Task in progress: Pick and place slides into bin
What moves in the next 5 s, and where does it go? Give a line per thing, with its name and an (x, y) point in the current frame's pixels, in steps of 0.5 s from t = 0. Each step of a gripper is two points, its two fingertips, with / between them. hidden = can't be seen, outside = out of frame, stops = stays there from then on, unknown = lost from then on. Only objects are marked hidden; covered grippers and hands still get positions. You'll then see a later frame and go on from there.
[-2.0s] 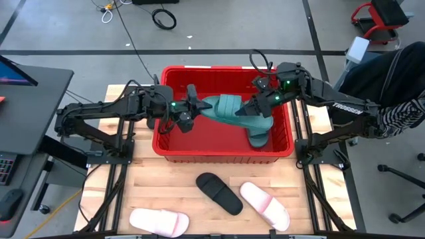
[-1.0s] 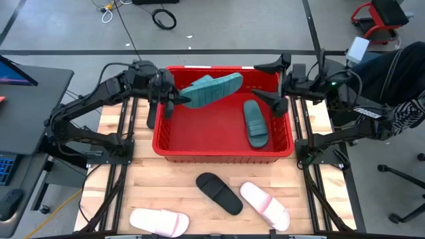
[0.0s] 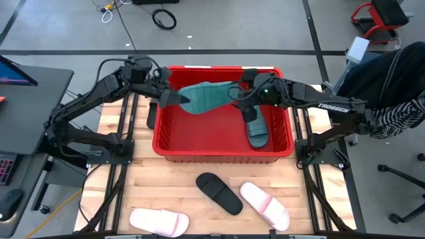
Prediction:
teal slide: (209, 97) (210, 101) (211, 102) (210, 102) (208, 102) (209, 101) (216, 96) (238, 103) (256, 109) (260, 111) (259, 113)
left gripper: (190, 100)/(187, 98) (192, 104)/(189, 102) (193, 104)/(190, 102) (193, 106)/(190, 103) (190, 106)/(187, 104) (191, 104)/(187, 100) (177, 87)/(177, 75) (172, 84)/(172, 69) (170, 85)/(170, 69) (169, 87)/(169, 71) (168, 90)/(167, 74)
right gripper: (231, 104)/(233, 83) (233, 105)/(234, 87) (232, 106)/(233, 85) (232, 107)/(232, 85) (232, 107)/(234, 86) (234, 106)/(234, 93) (234, 102)/(235, 94) (242, 108)/(244, 101) (251, 115)/(253, 108) (255, 117)/(256, 110) (255, 118)/(256, 112)

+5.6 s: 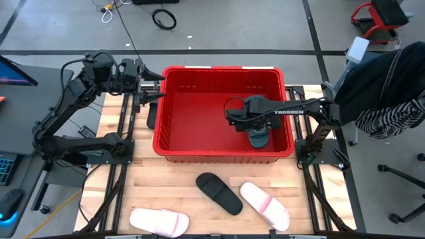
black slide: (155, 110) (155, 110) (155, 110) (155, 110) (155, 110) (155, 110) (155, 110) (155, 110) (154, 109) (151, 105) (146, 90)
left gripper: (165, 94)/(165, 78) (156, 98)/(157, 81) (150, 101)/(153, 86) (143, 95)/(148, 85) (138, 89)/(147, 78) (136, 103)/(145, 90) (143, 112)/(149, 97) (150, 119)/(156, 101) (153, 115)/(157, 104) (150, 109)/(155, 103) (143, 94)/(149, 91)
right gripper: (254, 120)/(256, 114) (255, 122)/(256, 113) (253, 120)/(253, 104) (251, 113)/(251, 98) (251, 112)/(252, 97) (252, 112)/(252, 97) (252, 108)/(253, 94) (253, 103)/(255, 90) stops

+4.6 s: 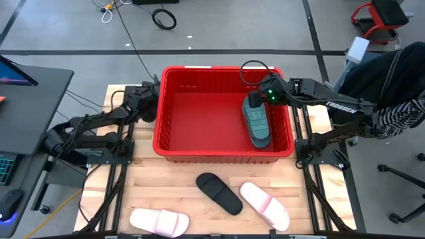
black slide: (151, 104) (145, 87) (162, 75) (190, 88) (210, 104) (216, 109) (223, 114) (227, 116) (227, 118) stops
left gripper: (149, 108)/(154, 103) (141, 91)/(147, 88) (157, 79)/(163, 78) (186, 92)/(190, 89) (206, 107)/(210, 104) (214, 112)/(218, 109) (223, 117)/(226, 114) (227, 120)/(230, 116) (227, 121)/(230, 115) (226, 123)/(230, 113) (225, 117)/(228, 106)
right gripper: (253, 105)/(254, 92) (253, 103)/(254, 90) (251, 99)/(253, 86) (255, 98)/(256, 85) (262, 97)/(264, 84) (265, 102)/(270, 89) (267, 106)/(275, 93) (268, 107)/(277, 95) (268, 107)/(277, 95) (269, 108)/(278, 96) (272, 111)/(280, 98)

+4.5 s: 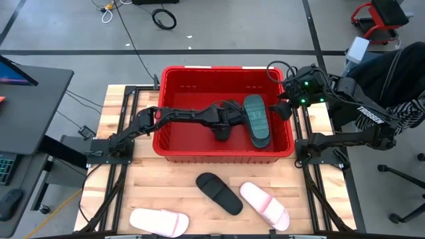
left gripper: (226, 123)/(230, 113) (225, 117)/(228, 106) (223, 112)/(226, 102) (224, 115)/(227, 105) (223, 119)/(226, 109) (214, 117)/(217, 107) (206, 115)/(208, 105) (192, 124)/(192, 109) (180, 132)/(178, 113) (176, 136)/(177, 119) (175, 137)/(177, 120)
right gripper: (269, 108)/(278, 96) (272, 111)/(280, 98) (273, 113)/(281, 100) (274, 113)/(282, 101) (270, 118)/(278, 106) (262, 130)/(269, 120) (253, 143)/(260, 133) (244, 181)/(251, 171) (234, 210)/(242, 200) (223, 207)/(232, 197) (216, 204)/(227, 192)

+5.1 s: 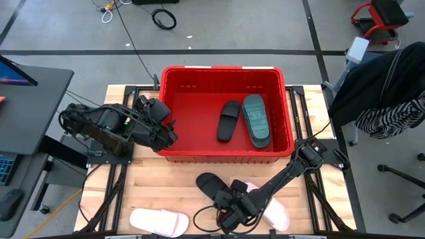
black slide: (219, 193) (218, 193) (209, 179) (202, 181) (200, 187) (200, 190) (205, 187) (223, 174) (243, 175) (260, 166) (273, 151)
left gripper: (175, 137)/(177, 120) (170, 147)/(174, 129) (169, 147)/(174, 129) (169, 147)/(173, 131) (170, 141)/(168, 128) (173, 137)/(167, 126) (169, 140)/(165, 127) (168, 146)/(166, 130) (174, 148)/(175, 134) (192, 150)/(194, 136) (215, 154)/(217, 140)
right gripper: (215, 203)/(226, 191) (213, 202)/(224, 189) (209, 189)/(218, 177) (201, 190)/(209, 178) (200, 197)/(203, 183) (200, 198)/(200, 187) (205, 191)/(205, 184) (222, 179)/(221, 172) (241, 180)/(241, 172) (258, 169)/(259, 162) (271, 152)/(272, 146)

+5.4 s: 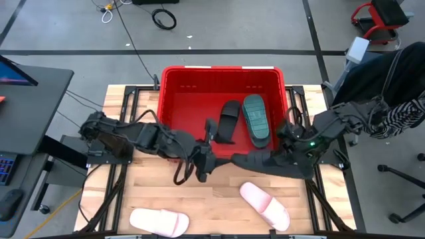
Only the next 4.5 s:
black slide: (271, 163) (264, 155) (260, 153) (253, 148) (228, 127) (212, 101) (213, 95) (213, 99) (216, 104) (220, 104)
left gripper: (232, 160)/(235, 143) (230, 166)/(234, 150) (229, 158)/(236, 152) (224, 155)/(228, 150) (203, 134)/(204, 130) (192, 111)/(191, 108) (196, 105)/(193, 103) (199, 110)/(195, 108) (201, 114)/(197, 110) (202, 114)/(199, 111)
right gripper: (268, 164)/(269, 157) (265, 157)/(266, 151) (263, 158)/(264, 153) (263, 152)/(261, 141) (260, 137)/(259, 115) (250, 123)/(250, 94) (242, 115)/(243, 86) (238, 113)/(239, 87) stops

